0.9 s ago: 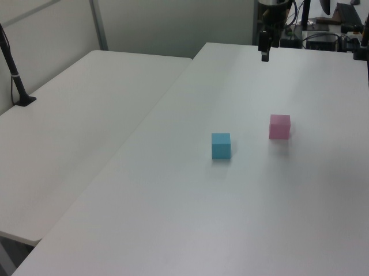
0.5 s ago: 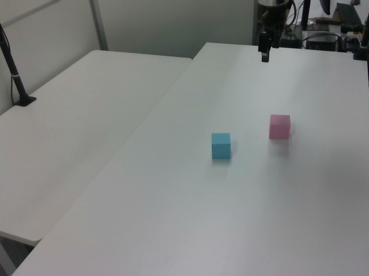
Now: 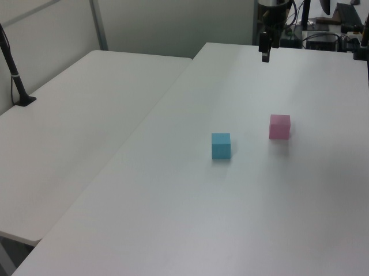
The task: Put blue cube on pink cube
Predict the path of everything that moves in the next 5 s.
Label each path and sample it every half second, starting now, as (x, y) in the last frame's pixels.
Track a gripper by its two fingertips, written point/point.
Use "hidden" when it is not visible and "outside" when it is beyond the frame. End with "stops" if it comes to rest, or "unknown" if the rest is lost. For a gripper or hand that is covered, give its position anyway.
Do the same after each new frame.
gripper: (276, 49)/(266, 62) (276, 48)/(267, 61) (276, 48)/(267, 61) (276, 47)/(267, 60) (276, 47)/(267, 60) (276, 47)/(267, 60) (263, 58)/(255, 71) (236, 92)/(231, 106) (229, 110)/(226, 126) (223, 129)/(221, 146) (222, 137)/(221, 153)

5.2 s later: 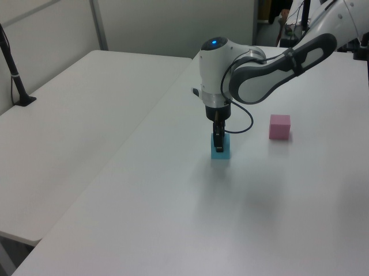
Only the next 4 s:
blue cube: (220, 146) (229, 90) (259, 70) (280, 76) (282, 98) (280, 109) stops
gripper: (221, 140)/(220, 151) (230, 86)/(227, 95) (263, 63)/(261, 71) (285, 73)/(284, 82) (283, 94)/(282, 103) (280, 104)/(280, 113) (282, 98)/(280, 112) (279, 87)/(276, 101) (283, 38)/(278, 51)

